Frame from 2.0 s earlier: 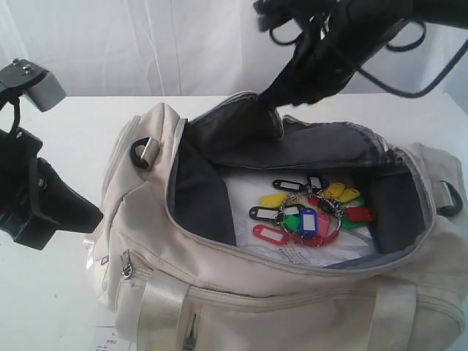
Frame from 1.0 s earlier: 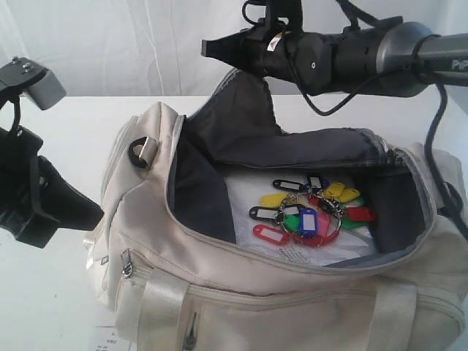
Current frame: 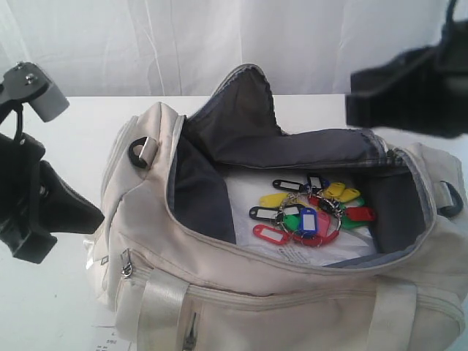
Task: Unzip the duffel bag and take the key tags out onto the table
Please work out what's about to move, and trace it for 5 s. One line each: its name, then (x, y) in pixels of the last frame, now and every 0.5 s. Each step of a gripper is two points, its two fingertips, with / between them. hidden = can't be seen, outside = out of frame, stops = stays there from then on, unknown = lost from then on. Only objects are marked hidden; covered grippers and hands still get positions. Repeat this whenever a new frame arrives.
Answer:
ring of colourful key tags: (311, 211) (311, 211) (311, 211) (311, 211) (311, 211) (311, 210) (313, 209) (308, 209) (316, 205) (321, 208) (323, 211)
robot's left gripper: (98, 220)/(100, 222) (155, 151)/(156, 151) (297, 247)/(299, 250) (297, 310)/(299, 314) (324, 197)/(325, 201) (309, 201)/(341, 263) (315, 224)/(330, 250) (304, 229)/(306, 232) (328, 204)/(330, 206) (330, 210)/(338, 220) (321, 206)/(346, 238)
robot's right gripper: (355, 84)/(355, 84) (425, 149)/(426, 149) outside outside outside outside outside outside outside stops

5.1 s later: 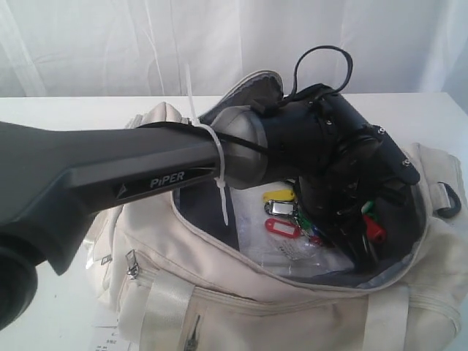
ring of colourful key tags: (323, 212) (323, 212) (323, 212) (320, 211) (323, 198) (327, 190) (329, 147) (309, 102) (207, 98) (86, 159) (47, 208)
robot's left gripper: (321, 209)/(347, 242) (323, 195)/(351, 227) (331, 198)/(371, 239) (334, 231)/(342, 240) (326, 194)/(328, 196) (336, 147)/(338, 150) (339, 85)/(341, 88) (324, 2)/(328, 5) (211, 2)/(214, 5) (42, 67)/(45, 70) (6, 195)/(8, 198)

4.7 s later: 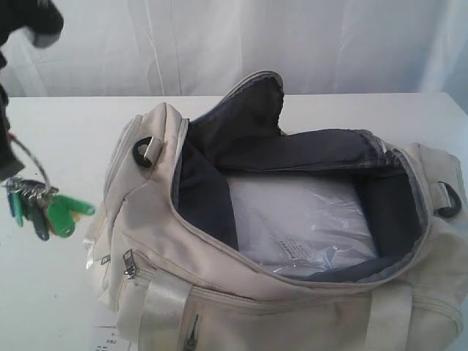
ring of colourful key tags: (42, 196) (50, 216) (59, 236) (67, 256) stops
robot's left gripper: outside/(1, 127) (48, 206)/(50, 209) (79, 209)/(80, 212) (53, 187)/(78, 219) (20, 197)/(23, 198) outside outside outside outside stops

